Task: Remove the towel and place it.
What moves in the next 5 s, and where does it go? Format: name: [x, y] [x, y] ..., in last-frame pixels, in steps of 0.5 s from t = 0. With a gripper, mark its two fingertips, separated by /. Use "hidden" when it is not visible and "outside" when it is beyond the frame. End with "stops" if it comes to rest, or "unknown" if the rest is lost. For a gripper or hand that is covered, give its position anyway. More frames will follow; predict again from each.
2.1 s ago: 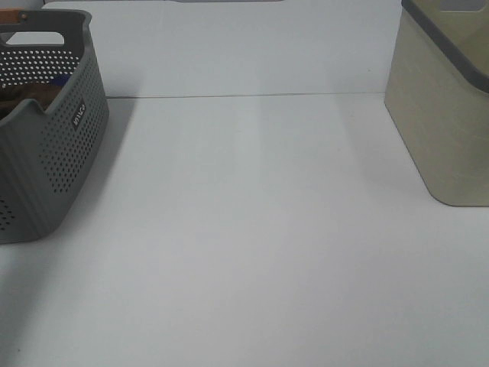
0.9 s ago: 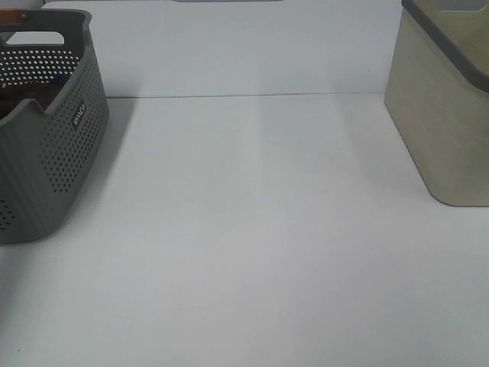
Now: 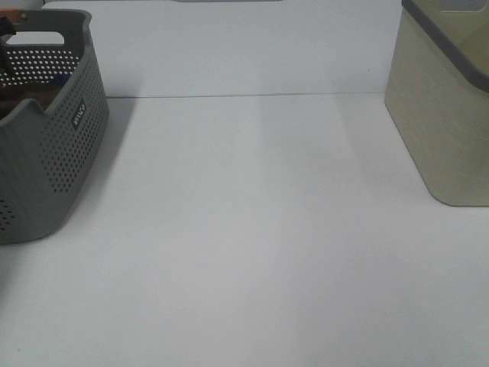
brown towel: [28, 98] [28, 98] [28, 98] [28, 98] [28, 98] [28, 98] [32, 89] [42, 67] [52, 46] [151, 44] [223, 51]
left gripper: [0, 78]/[13, 75] [0, 86]/[4, 85] outside outside outside outside [3, 89]/[11, 86] outside outside outside outside

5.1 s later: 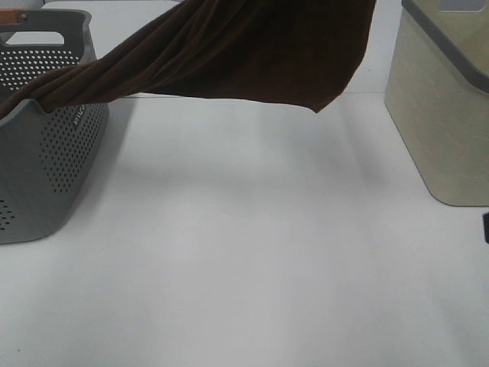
brown towel: [231, 52] [271, 65] [278, 67] [280, 70] [281, 73] [327, 79] [367, 84] [342, 77] [318, 70] [295, 65] [280, 70]
right gripper: [484, 229]/[487, 216] [387, 131]/[425, 108] [366, 111]/[395, 92] [362, 98]/[379, 85] [358, 84]/[362, 79] [475, 55]/[478, 50] outside outside outside outside outside

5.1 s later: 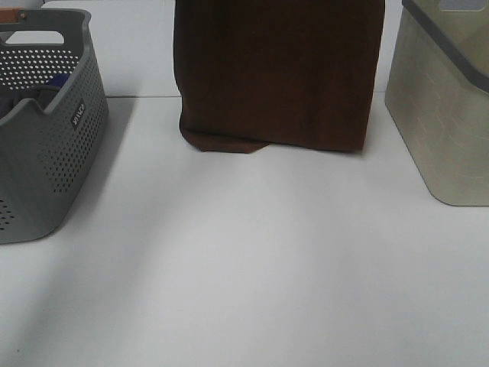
brown towel: [277, 71] [264, 61] [247, 58] [266, 76] [289, 97] [302, 142] [284, 224] [268, 257] [267, 262] stops
left gripper: outside outside outside outside outside [170, 124]/[179, 123] [134, 263]/[146, 262] [126, 341]/[140, 340] [113, 362]/[148, 359] [113, 254]/[147, 257] [115, 127]/[145, 138]
right gripper: outside outside outside outside outside [449, 55]/[455, 60] outside outside [479, 297]/[487, 324] [462, 221]/[485, 244] [442, 134]/[481, 151]

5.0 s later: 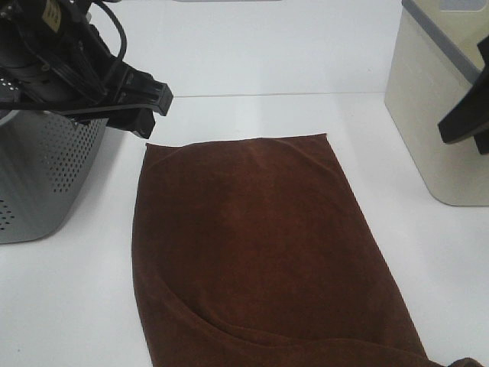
brown towel: [264, 262] [264, 262] [264, 262] [264, 262] [264, 262] [269, 261] [277, 258] [283, 256] [283, 256] [283, 255] [285, 241]
left gripper: [115, 127]/[145, 138] [127, 123]/[164, 132] [139, 119]/[183, 127] [148, 120]/[190, 128] [149, 121]/[191, 129] [152, 126]/[192, 132] [156, 133]/[192, 138] [158, 139]/[190, 142] [162, 145]/[186, 145] [173, 148]/[185, 148] [174, 114]/[181, 113]
right gripper: [442, 134]/[481, 151] [379, 114]/[412, 123] [316, 93]/[343, 95] [309, 129]/[333, 130] [314, 143]/[325, 144] [325, 140]/[330, 141] [338, 129]/[343, 130] [349, 121]/[354, 121] [349, 121]/[354, 121] [349, 121]/[354, 121] [345, 91]/[350, 91]

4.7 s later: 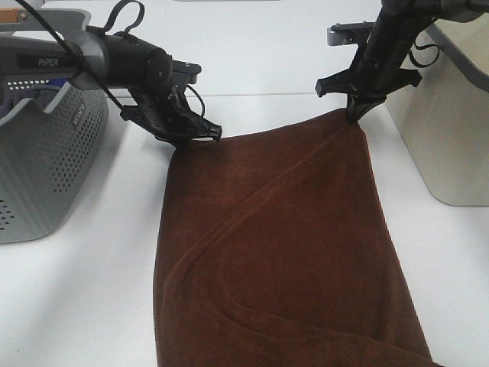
brown towel: [283, 255] [285, 229] [276, 183] [277, 199] [276, 209] [276, 209] [277, 213] stops
left gripper: [178, 147]/[184, 147] [171, 87]/[178, 85] [174, 44]/[180, 42] [183, 73]/[188, 70] [191, 64]/[197, 61] [188, 56]/[196, 53] [157, 64]/[194, 67] [153, 60]/[190, 64] [151, 0]/[186, 3] outside outside
right gripper: [349, 121]/[354, 121] [342, 66]/[347, 66] [340, 22]/[345, 22] [327, 53]/[334, 53] [325, 47]/[358, 41] [328, 34]/[368, 29] [332, 33]/[377, 30] [330, 41]/[375, 39] [322, 32]/[368, 38] outside outside

